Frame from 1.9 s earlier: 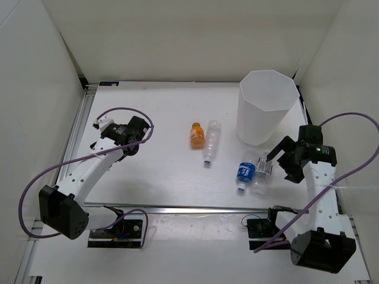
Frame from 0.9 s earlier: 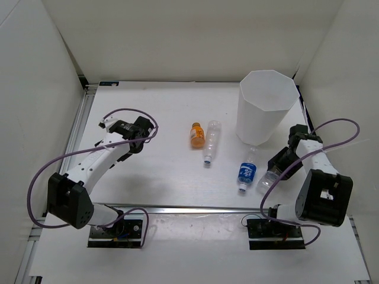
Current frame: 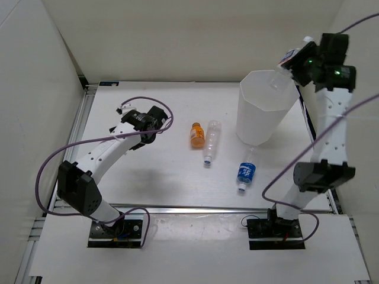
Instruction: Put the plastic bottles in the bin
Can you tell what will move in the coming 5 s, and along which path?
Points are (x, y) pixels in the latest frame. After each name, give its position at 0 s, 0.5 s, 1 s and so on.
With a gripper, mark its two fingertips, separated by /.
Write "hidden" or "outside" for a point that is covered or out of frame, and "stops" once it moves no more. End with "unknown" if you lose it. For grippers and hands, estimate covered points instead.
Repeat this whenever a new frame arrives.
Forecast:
small orange bottle: (197, 135) (197, 135) (197, 135) (197, 133) (196, 100) (197, 66) (239, 61) (254, 69) (260, 95) hidden hidden
robot's left gripper: (118, 149)/(138, 140) (151, 127)/(171, 122) (180, 124)/(198, 120) (184, 130)/(202, 127) (184, 132)/(197, 128) (190, 66)/(201, 57) (236, 48)/(248, 43) (247, 64)/(260, 61) (250, 75)/(268, 76) (194, 81)/(217, 82) (166, 114)/(188, 115)
robot's right gripper: (283, 65)/(292, 74) (275, 71)/(294, 85) (271, 77)/(290, 91) (269, 78)/(287, 92) (269, 78)/(287, 92) (286, 83)/(303, 100) (297, 99)/(316, 118) (294, 102)/(313, 121) (291, 113)/(310, 131) (258, 158)/(274, 172) (242, 166)/(261, 176)

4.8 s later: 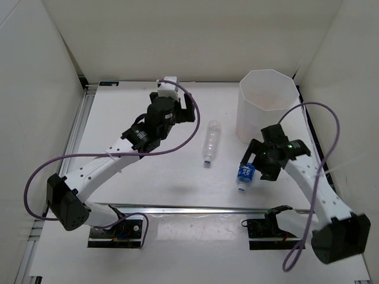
bottle with blue label: (247, 169) (247, 170) (252, 152) (266, 103) (271, 78) (258, 98) stops
clear unlabelled bottle: (211, 143) (211, 143) (211, 143) (211, 143) (211, 143) (211, 143) (211, 142) (210, 116) (217, 59) (237, 47) (253, 72)
white octagonal bin: (266, 106) (264, 101) stops
robot's left gripper: (170, 104)/(193, 105) (164, 119)/(186, 121) (163, 124)/(185, 127) (166, 127)/(187, 129) (179, 123)/(199, 126) (195, 126)/(213, 129) (210, 135)/(225, 137) (211, 123)/(220, 122) (198, 16)/(207, 13) (234, 44)/(243, 42) (241, 51)/(256, 49)
robot's right gripper: (241, 166)/(260, 177) (239, 165)/(258, 173) (243, 174)/(256, 180) (279, 72)/(294, 82) (267, 69)/(286, 80) (283, 64)/(304, 79) (286, 81)/(308, 95) (282, 93)/(304, 108) (283, 103)/(304, 118) (289, 106)/(310, 122) (289, 110)/(311, 127)

